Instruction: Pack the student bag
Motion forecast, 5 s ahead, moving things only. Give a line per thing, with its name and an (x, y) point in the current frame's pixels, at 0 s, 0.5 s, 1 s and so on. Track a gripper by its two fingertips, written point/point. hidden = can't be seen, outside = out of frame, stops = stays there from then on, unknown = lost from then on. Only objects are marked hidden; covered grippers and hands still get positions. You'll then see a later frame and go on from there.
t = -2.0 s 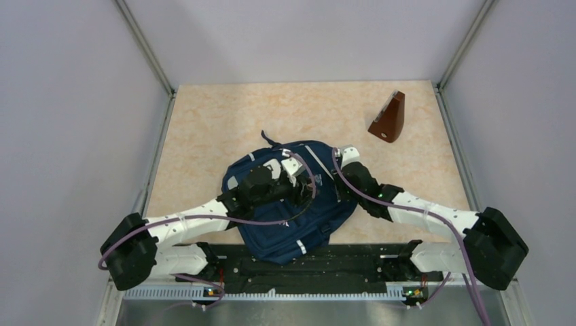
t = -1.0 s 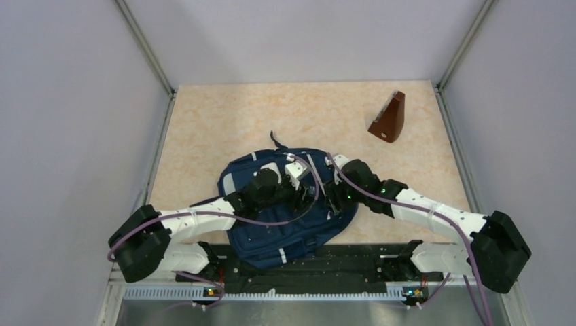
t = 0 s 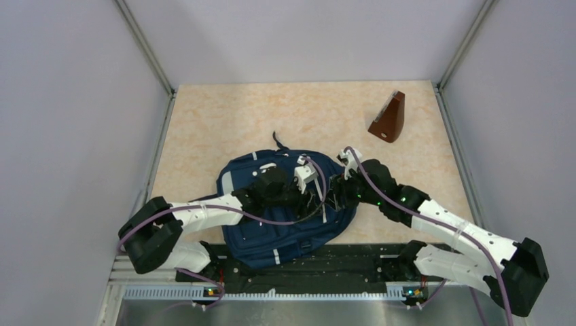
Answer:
navy blue backpack: (284, 206) (284, 206) (284, 206) (284, 206) (284, 206) (284, 206) (284, 206) (286, 206) (288, 204) (287, 204) (277, 190)
robot's left gripper: (316, 202)/(323, 212) (318, 210)/(324, 220) (319, 212)/(323, 221) (317, 206)/(321, 215) (320, 208)/(323, 216) (322, 210)/(322, 210) (316, 207)/(316, 207) (308, 199)/(308, 199) (297, 173)/(299, 174) (288, 171)/(295, 173) (272, 140)/(284, 147)
robot's right gripper: (323, 199)/(335, 192) (324, 198)/(336, 192) (324, 199)/(336, 193) (323, 199)/(335, 192) (324, 201)/(335, 195) (325, 202)/(336, 196) (322, 208)/(333, 203) (331, 200)/(331, 200) (337, 176)/(357, 175) (346, 188)/(360, 188) (331, 147)/(331, 146)

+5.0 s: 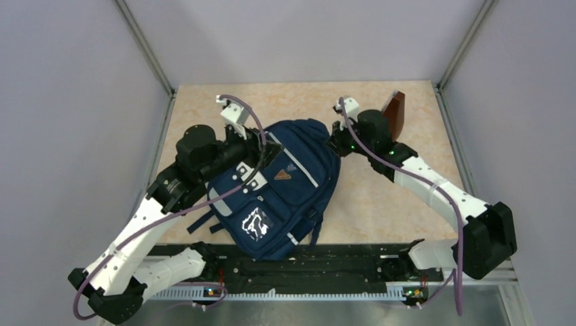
navy blue backpack: (275, 188) (274, 182) (274, 176) (284, 170) (285, 171) (286, 175) stops
robot's left gripper: (270, 138)/(282, 145) (253, 104)/(276, 121) (266, 102)/(289, 121) (260, 102)/(284, 123) (277, 118)/(277, 118) (271, 122)/(272, 123) stops
robot's right gripper: (327, 141)/(327, 140) (297, 115)/(297, 115) (288, 111)/(288, 110) (288, 105)/(288, 104) (298, 109)/(303, 91) (325, 139)/(336, 130) (313, 143)/(321, 138) (308, 140)/(314, 137) (306, 138)/(308, 138) (301, 143)/(301, 143) (288, 155)/(289, 155)

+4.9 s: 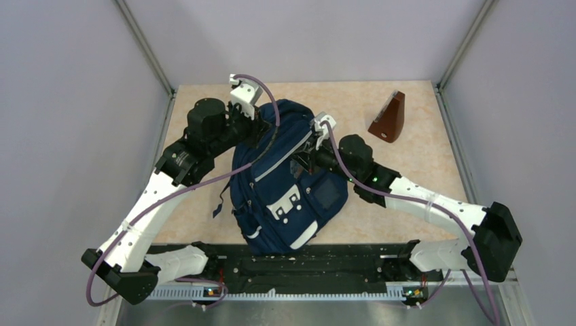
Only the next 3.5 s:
navy blue backpack: (287, 177) (287, 178) (286, 179) (284, 183) (278, 183) (272, 184) (266, 185) (266, 185)
robot's left gripper: (269, 123)/(270, 124) (268, 122)/(269, 123) (264, 123)/(266, 124) (260, 124)/(261, 124) (243, 124)/(244, 124) (213, 128)/(225, 125) (191, 113)/(212, 107) (174, 131)/(201, 127)
robot's right gripper: (290, 154)/(290, 153) (272, 172)/(273, 172) (255, 184)/(255, 184) (247, 196)/(252, 186) (275, 173)/(286, 159) (344, 152)/(360, 149) (372, 143)/(392, 143) (402, 129)/(427, 128)

